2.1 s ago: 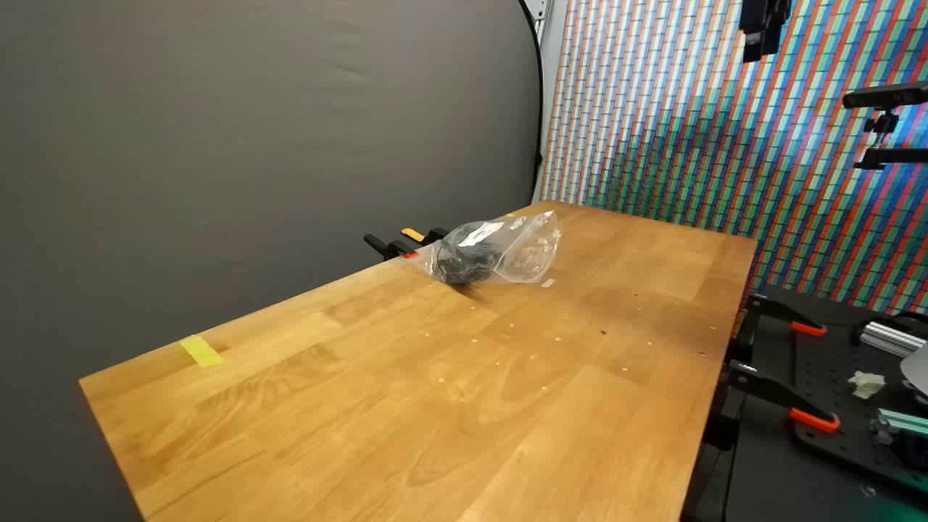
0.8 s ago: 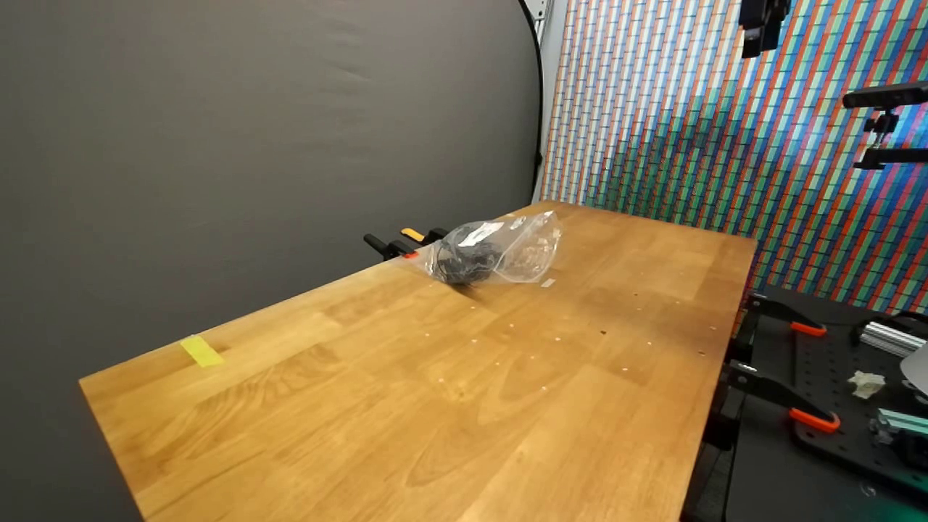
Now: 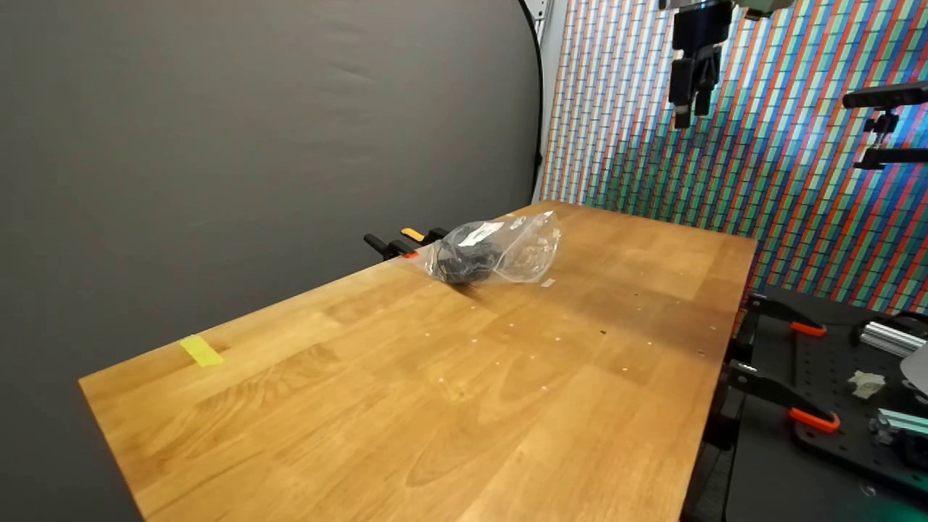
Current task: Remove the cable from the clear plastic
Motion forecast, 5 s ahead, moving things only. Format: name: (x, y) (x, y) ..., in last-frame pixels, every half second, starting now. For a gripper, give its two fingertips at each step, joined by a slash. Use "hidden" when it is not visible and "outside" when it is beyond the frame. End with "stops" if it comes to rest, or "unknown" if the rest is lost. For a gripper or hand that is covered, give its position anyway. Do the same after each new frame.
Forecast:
gripper: (701, 115)/(683, 127) (663, 165)/(645, 181) (637, 190)/(619, 209) (617, 212)/(600, 232) (587, 235)/(568, 253) (555, 249)/(534, 266) (535, 252)/(516, 271) (526, 248)/(514, 271) (516, 248)/(507, 275) (510, 242)/(501, 269) (505, 242)/(494, 268)

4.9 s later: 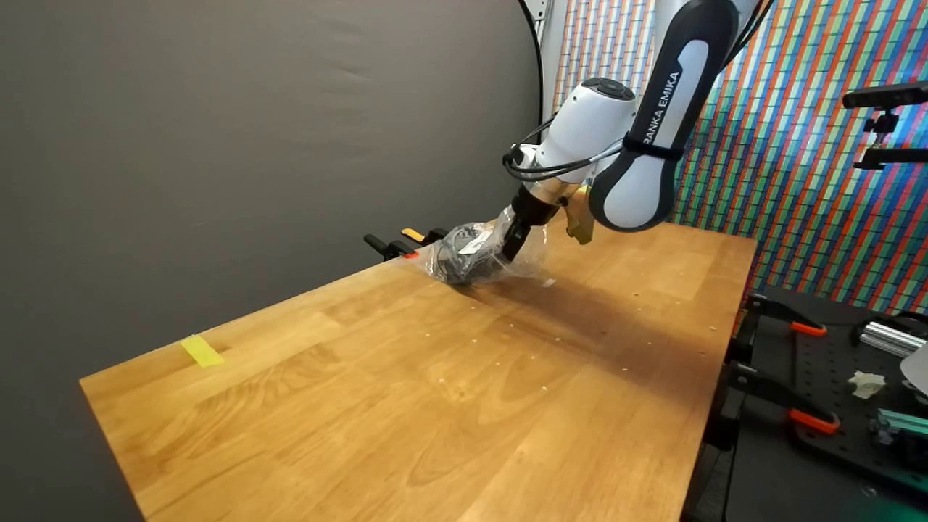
black cable with brackets: (468, 255) (468, 255) (465, 255) (458, 253) (467, 250) (480, 248) (493, 245) (537, 224) (586, 207) (604, 180) (639, 140)
clear plastic bag: (484, 251) (481, 251) (477, 248) (473, 246) (479, 245) (486, 245) (493, 245) (503, 243) (500, 254) stops
gripper: (507, 241)/(496, 268) (500, 243)/(488, 268) (494, 246)/(485, 267) (488, 248)/(485, 254) (494, 252)/(492, 256) (512, 251)/(511, 254) (535, 227)/(535, 229) (572, 190)/(571, 191) (602, 149)/(600, 149) (625, 100)/(623, 100) (655, 25)/(652, 22)

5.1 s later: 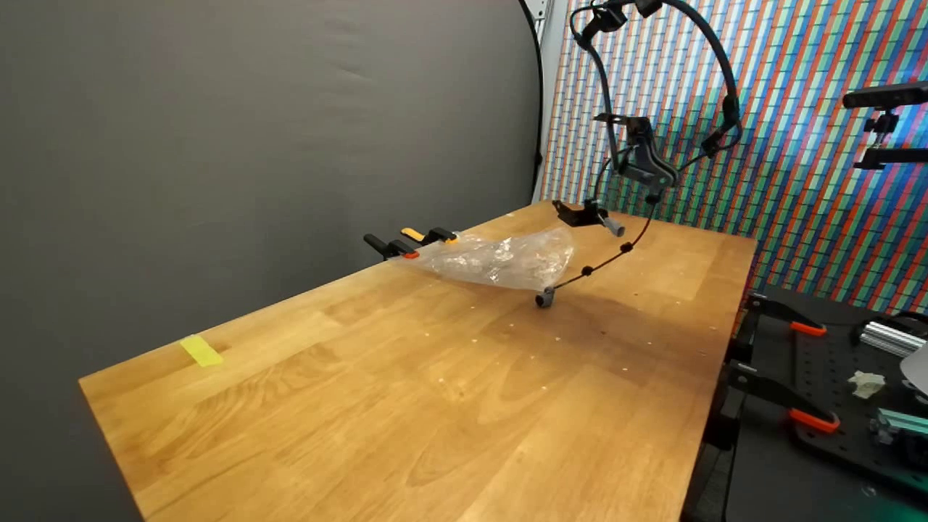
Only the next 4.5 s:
black cable with brackets: (644, 135) (620, 154) (599, 196) (587, 224) (594, 249) (594, 264) (590, 275) stops
gripper: (653, 15)/(651, 12) outside (588, 86)/(585, 81) (607, 137)/(605, 133) (618, 170)/(615, 167) (629, 199)/(626, 197) (642, 218)/(630, 216) (644, 191)/(614, 189) (636, 144)/(602, 142) (630, 112)/(595, 119)

